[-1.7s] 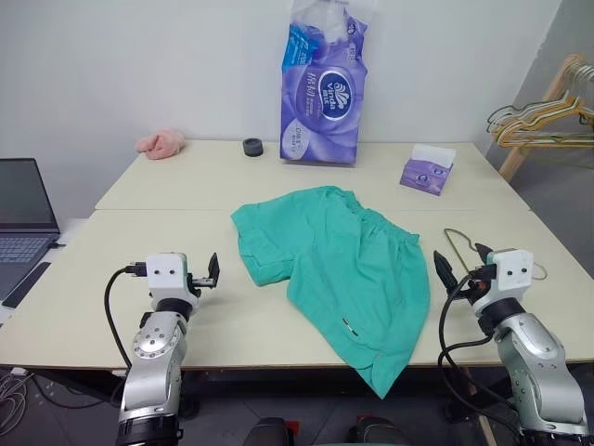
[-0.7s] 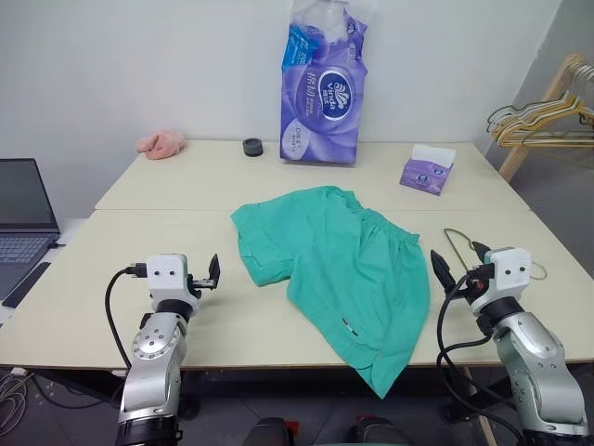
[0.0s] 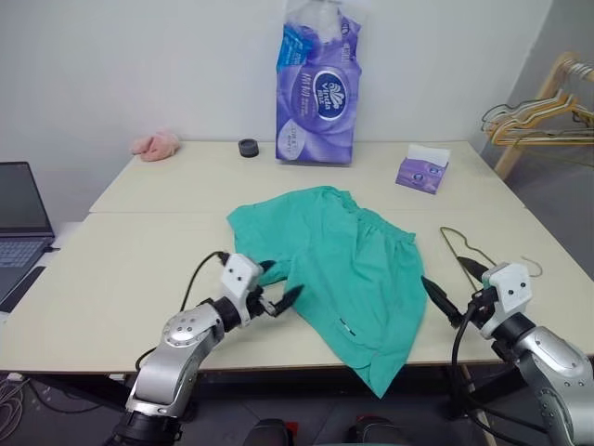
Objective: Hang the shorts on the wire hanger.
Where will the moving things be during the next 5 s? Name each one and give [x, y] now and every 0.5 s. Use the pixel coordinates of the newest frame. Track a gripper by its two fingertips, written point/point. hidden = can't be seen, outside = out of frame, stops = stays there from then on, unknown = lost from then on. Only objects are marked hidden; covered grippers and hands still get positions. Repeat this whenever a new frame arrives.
green shorts: [340, 269] [325, 270] [314, 270] [303, 267] [281, 263] [268, 261] [266, 261] [265, 261] [264, 263] [265, 268] [275, 269]
olive green wire hanger: [484, 269] [471, 265] [462, 263] stops
left gripper: [277, 262]/[304, 284] [326, 298]/[339, 333] [356, 322]/[359, 350] [326, 320]/[330, 328] [266, 307]/[270, 314] [237, 295]/[242, 301] [234, 286]/[239, 293] [229, 271]/[237, 281] [247, 260]/[260, 283] [292, 298]/[307, 331] [284, 313]/[295, 335]
right gripper: [457, 256]/[420, 275] [450, 294]/[419, 321] [444, 313]/[417, 346] [436, 296]/[411, 331] [410, 266]/[393, 303] [364, 245]/[360, 282] [342, 245]/[344, 267] [346, 253]/[348, 258] [346, 251]/[348, 256] [346, 254]/[348, 258] [363, 262]/[364, 267]

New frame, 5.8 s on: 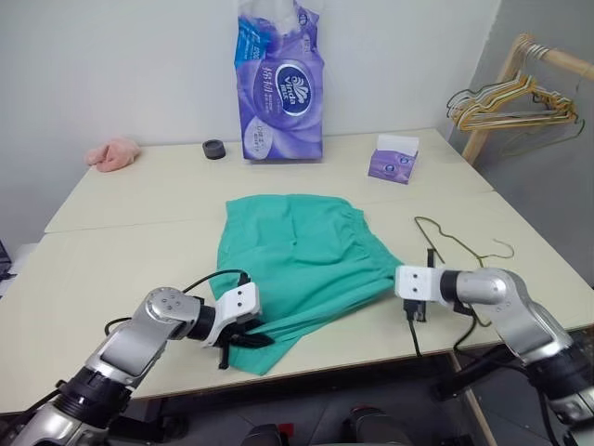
green shorts: [292, 271] [298, 296] [305, 310] [310, 316] stops
olive green wire hanger: [463, 261] [463, 261] [463, 261] [464, 261] [464, 260] [461, 261] [455, 265] [447, 214] [376, 224] [342, 230] [334, 229]
left gripper: [270, 337]/[275, 342] [249, 378]/[254, 385] [252, 387]/[255, 401] [292, 331]/[289, 369] [313, 265]/[319, 297] [323, 268]/[329, 301] [322, 260]/[329, 292] [281, 209]/[299, 232] [278, 222]/[289, 246] [287, 252]/[292, 282] [290, 272]/[293, 286]
right gripper: [390, 276]/[391, 281] [388, 316]/[390, 320] [389, 323]/[391, 337] [398, 267]/[396, 313] [479, 250]/[460, 261] [472, 265]/[465, 272] [473, 271]/[470, 275] [472, 211]/[470, 216] [407, 207]/[406, 212] [372, 209]/[371, 214] [364, 207]/[363, 212]

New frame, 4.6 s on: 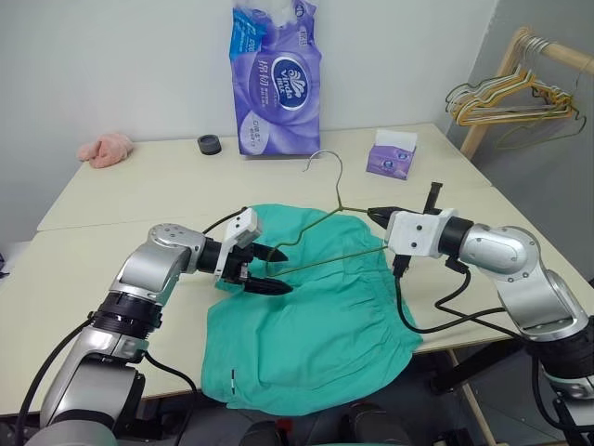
olive green wire hanger: [338, 230] [333, 229] [333, 230] [336, 234] [341, 250] [345, 267] [379, 265] [412, 264] [445, 266] [451, 275] [446, 280]
left gripper: [289, 258]/[293, 289] [291, 275]/[293, 285] [291, 278]/[294, 285] [288, 277]/[291, 284] [280, 279]/[282, 286] [280, 288]/[282, 295] [275, 268]/[279, 276] [270, 248]/[276, 258] [273, 237]/[280, 250] [291, 245]/[296, 260] [295, 241]/[301, 258]
right gripper: [368, 209]/[367, 214] [363, 206]/[362, 212] [362, 205]/[360, 214] [383, 206]/[373, 255] [407, 250]/[400, 292] [397, 280]/[395, 303] [425, 296]/[423, 312] [453, 312]/[450, 321] [475, 331]/[472, 336] [467, 348]/[464, 353] [458, 353]/[456, 358]

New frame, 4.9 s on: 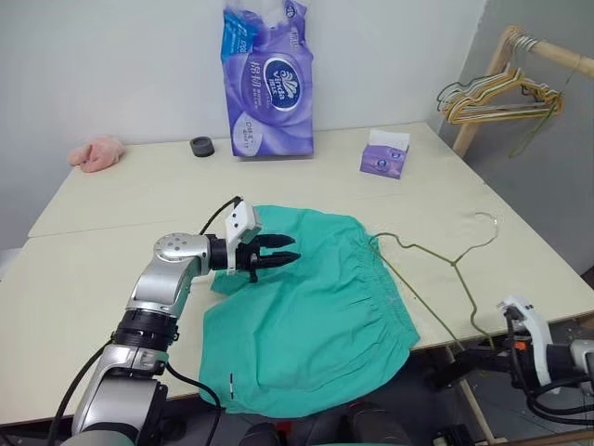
green shorts: [305, 316] [305, 316] [308, 316] [310, 314] [314, 302] [296, 300] [291, 309] [291, 311] stops
olive green wire hanger: [445, 280] [450, 282] [425, 291] [400, 268] [397, 224] [359, 215] [341, 237] [336, 245] [337, 246] [337, 245] [332, 243]
left gripper: [296, 241]/[302, 256] [290, 241]/[299, 269] [289, 242]/[298, 277] [284, 234]/[296, 269] [278, 202]/[296, 231] [291, 156]/[301, 196] [298, 205]/[292, 246] [290, 242]/[290, 258] [288, 264]/[292, 269] stops
right gripper: [458, 353]/[455, 358] [462, 353]/[459, 358] [451, 364]/[448, 369] [422, 328]/[420, 334] [415, 285]/[412, 290] [389, 276]/[387, 281] [388, 280]/[386, 284] [389, 278]/[387, 282] [397, 266]/[397, 283] [405, 259]/[400, 290] [401, 278]/[381, 297]

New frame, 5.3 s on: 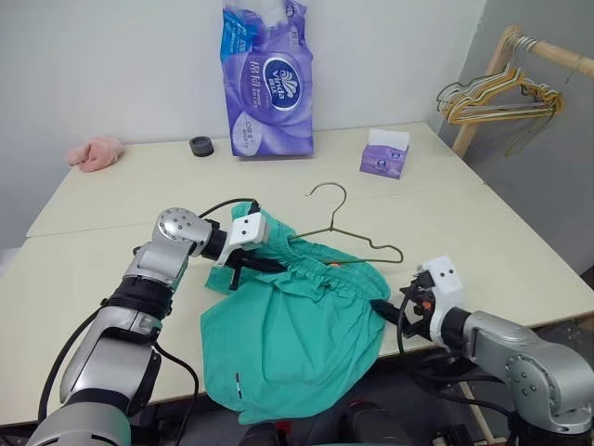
green shorts: [289, 314] [289, 314] [305, 308] [324, 305] [334, 303] [344, 302] [350, 302] [351, 303] [351, 304] [352, 302] [352, 299]
olive green wire hanger: [329, 242] [329, 238] [329, 225] [328, 232] [332, 242] [335, 252] [342, 258] [350, 262] [353, 263] [354, 261] [354, 258]
left gripper: [283, 265]/[287, 270] [284, 262]/[288, 267] [283, 257]/[288, 263] [280, 267]/[283, 273] [283, 271]/[286, 276] [286, 275]/[289, 280] [292, 280]/[296, 285] [299, 284]/[303, 289] [303, 285]/[306, 290] [296, 270]/[302, 282] [285, 245]/[292, 270]
right gripper: [399, 289]/[369, 301] [385, 298]/[369, 305] [395, 288]/[389, 292] [408, 275]/[403, 278] [399, 267]/[395, 270] [390, 259]/[387, 263] [384, 261]/[383, 265] [401, 255]/[399, 279] [400, 252]/[399, 288] [394, 259]/[392, 287] [397, 268]/[395, 283]

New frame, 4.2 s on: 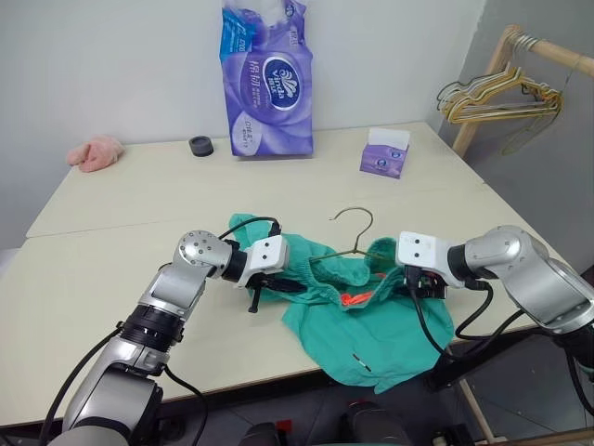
green shorts: [352, 304] [352, 301] [353, 298] [353, 297] [353, 297] [375, 292] [416, 285] [498, 266] [571, 251] [584, 265] [588, 275]
olive green wire hanger: [354, 263] [354, 260] [354, 257] [354, 255] [354, 253] [404, 230] [448, 218] hidden hidden hidden hidden
left gripper: [303, 285]/[307, 290] [292, 260]/[298, 277] [280, 235]/[289, 265] [275, 227]/[284, 259] [271, 221]/[282, 254] [299, 212]/[311, 246] [345, 202]/[359, 240] [430, 182]/[449, 230] [501, 162]/[524, 218] [514, 151]/[538, 211] [519, 152]/[541, 215]
right gripper: [392, 254]/[391, 290] [395, 263]/[394, 286] [398, 271]/[397, 281] [400, 277]/[398, 284] [402, 282]/[399, 287] [433, 279]/[430, 284] [460, 280]/[457, 284] outside outside outside outside

